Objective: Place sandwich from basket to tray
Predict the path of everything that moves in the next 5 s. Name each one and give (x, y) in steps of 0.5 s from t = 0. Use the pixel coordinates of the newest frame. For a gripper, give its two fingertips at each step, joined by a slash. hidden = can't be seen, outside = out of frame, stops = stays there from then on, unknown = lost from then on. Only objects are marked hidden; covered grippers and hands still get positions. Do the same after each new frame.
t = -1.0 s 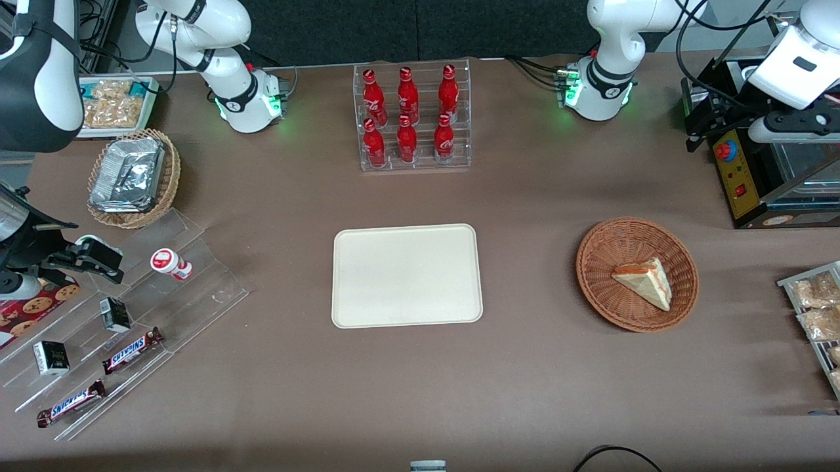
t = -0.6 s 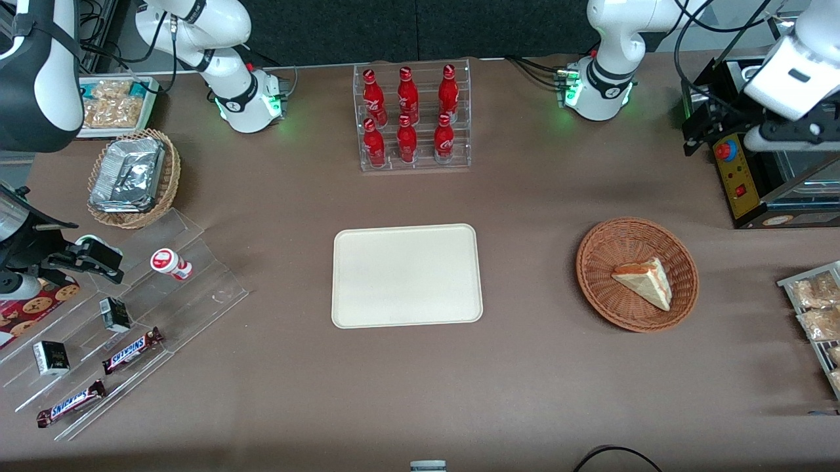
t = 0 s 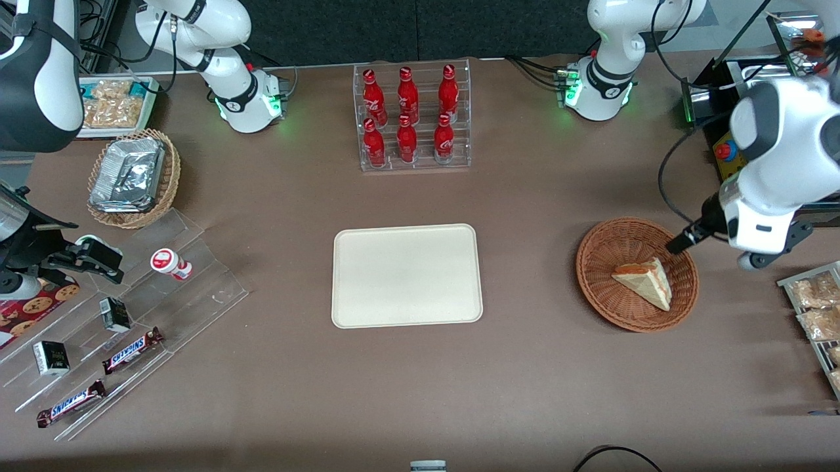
triangular sandwich: (647, 282) (647, 282) (647, 282) (640, 285) (590, 287) (496, 283) (426, 284) (407, 290) stops
gripper: (670, 247)/(703, 224) (657, 276)/(676, 248) (641, 286)/(659, 259) (637, 285)/(645, 273) (596, 282)/(603, 277) (473, 264)/(482, 261) (417, 265)/(425, 265) (403, 277)/(410, 277) (398, 279)/(415, 279) (384, 278)/(421, 279) (443, 259)/(489, 258)

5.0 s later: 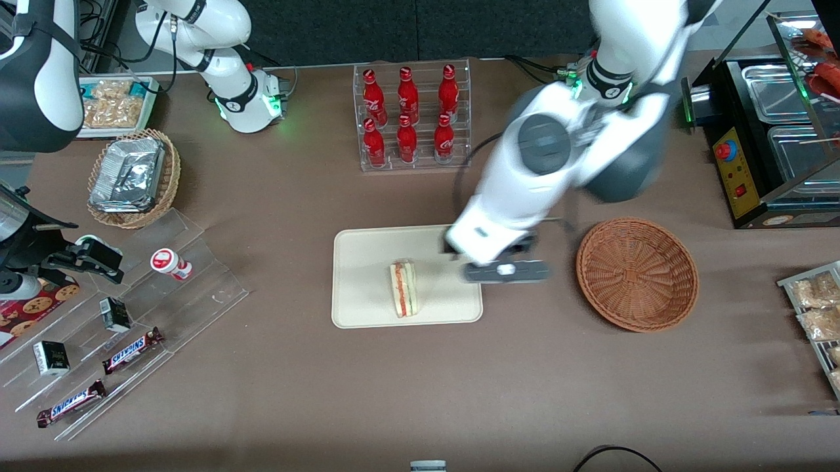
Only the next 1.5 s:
gripper: (453, 257)/(500, 256) (601, 207)/(650, 210) (677, 173)/(728, 173) (685, 149)/(738, 149)

